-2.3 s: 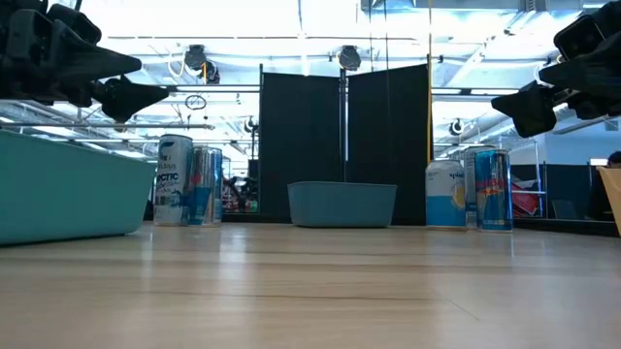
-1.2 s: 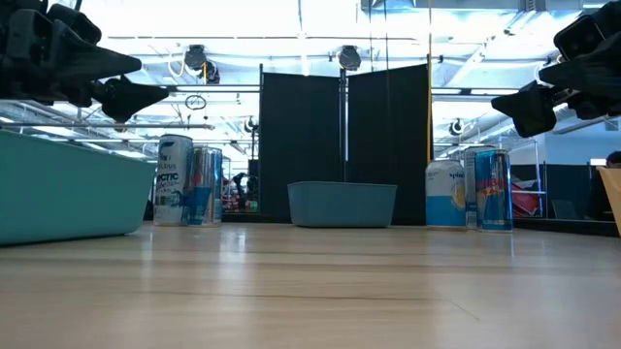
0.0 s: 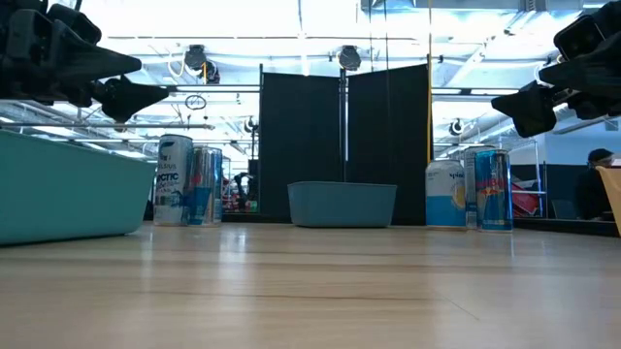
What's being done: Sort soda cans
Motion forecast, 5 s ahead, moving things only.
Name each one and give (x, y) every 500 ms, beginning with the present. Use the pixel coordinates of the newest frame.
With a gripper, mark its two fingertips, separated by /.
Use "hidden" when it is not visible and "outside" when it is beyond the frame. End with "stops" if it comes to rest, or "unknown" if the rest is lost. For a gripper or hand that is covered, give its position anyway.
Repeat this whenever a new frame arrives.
yellow plastic basket: (613, 197) (613, 197) (613, 197) (613, 197) (613, 197) (613, 197) (613, 197) (614, 198) (608, 201) (565, 198) (430, 177)
robot's right gripper: (529, 88)/(487, 111) (529, 88)/(487, 111) (522, 81)/(483, 105) (498, 78)/(475, 108) (494, 102)/(494, 131) (509, 127)/(541, 144) (536, 138)/(585, 151) (593, 165)/outside (617, 217)/outside (503, 193)/(503, 193) (332, 172)/(332, 172)

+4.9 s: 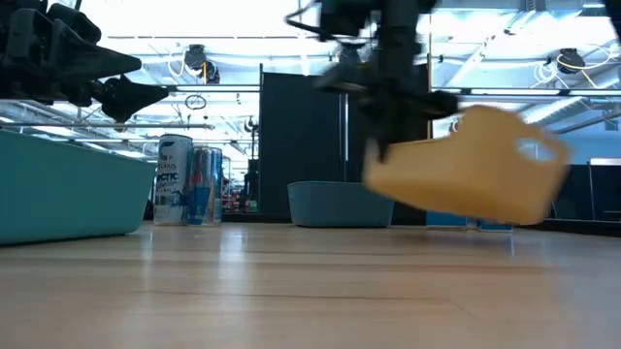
yellow plastic basket: (468, 171) (328, 195) (277, 195) (277, 196) (281, 198) (281, 200) (278, 204) stops
robot's left gripper: (168, 91)/(140, 65) (168, 91)/(140, 65) (168, 91)/(141, 66) (168, 91)/(140, 65) (168, 91)/(140, 65) (168, 91)/(140, 65) (168, 91)/(140, 65) (168, 91)/(140, 65) (168, 91)/(140, 65) (168, 91)/(140, 65) (169, 85)/(147, 50)
robot's right gripper: (377, 171)/(377, 171) (264, 200)/(264, 200) (231, 197)/(231, 197) (232, 197)/(233, 197) (234, 197)/(235, 197) (243, 200)/(244, 200) (251, 190)/(255, 190) (282, 143)/(286, 145) (325, 116)/(327, 119) (345, 63)/(349, 66) (391, 102)/(396, 106)

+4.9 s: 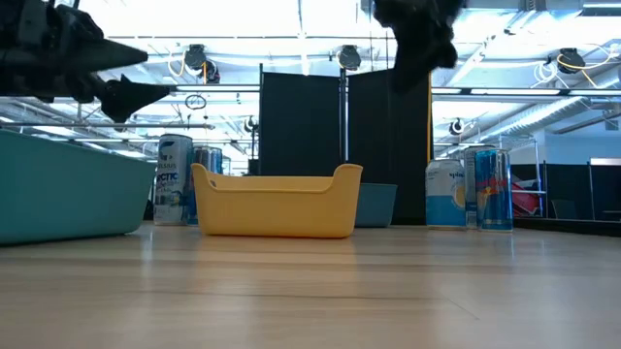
teal plastic basket: (66, 189) (66, 189) (66, 189) (66, 189) (66, 189) (66, 189) (66, 189) (66, 189) (69, 189) (73, 189) (87, 190)
robot's left gripper: (169, 88)/(147, 55) (165, 53)/(142, 0) (154, 26)/outside (146, 56)/(156, 17) (50, 111)/(85, 96) (31, 144)/(85, 133) (21, 160)/(78, 151) (33, 168)/(84, 162) (30, 182)/(78, 182) (27, 214)/(68, 213) (82, 211)/(82, 211)
robot's right gripper: (389, 99)/(394, 103) (383, 125)/(389, 128) (381, 128)/(387, 129) (360, 110)/(368, 117) (351, 99)/(359, 107) (364, 108)/(370, 115) stops

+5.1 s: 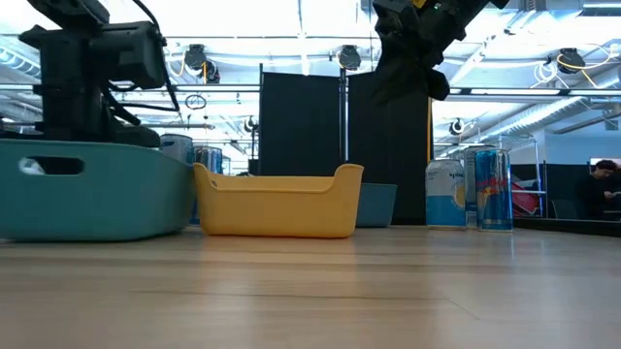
yellow plastic basket: (278, 204) (305, 204) (313, 204) (313, 204) (313, 204) (313, 204) (313, 204) (313, 204) (313, 204) (313, 204) (319, 193)
teal plastic basket: (92, 190) (124, 190) (119, 190) (107, 190) (103, 190) stops
robot's left gripper: (88, 211)/(89, 211) (117, 206)/(118, 206) (108, 212)/(108, 212) (103, 211)/(103, 211) (87, 212)/(102, 212) (93, 174)/(110, 170) (115, 130)/(127, 121) (143, 108)/(142, 100) (130, 103)/(129, 92) stops
robot's right gripper: (364, 103)/(370, 111) (398, 121)/(403, 126) (401, 122)/(405, 127) (387, 113)/(392, 119) (384, 110)/(390, 117) (379, 109)/(385, 115) (356, 109)/(362, 116) (309, 128)/(313, 132) (299, 166)/(297, 167) (304, 175)/(303, 176) (318, 198)/(317, 198)

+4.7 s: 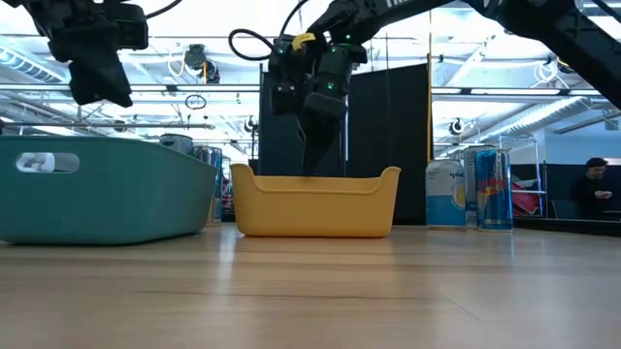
yellow plastic basket: (313, 204) (323, 186) (333, 168) (312, 166) (303, 171) (298, 179) (293, 186) (290, 189) (288, 191) stops
robot's left gripper: (133, 104)/(132, 93) (134, 103)/(134, 92) (146, 95)/(145, 84) (151, 95)/(150, 85) (163, 93)/(163, 84) stops
robot's right gripper: (307, 181)/(306, 182) (327, 198)/(327, 198) (367, 161)/(367, 161) (362, 169)/(362, 169) (367, 179)/(367, 179) (373, 207)/(373, 207) (364, 205)/(365, 205) (350, 199)/(362, 203) (357, 168)/(369, 173) (354, 121)/(363, 125) (345, 131)/(361, 138)

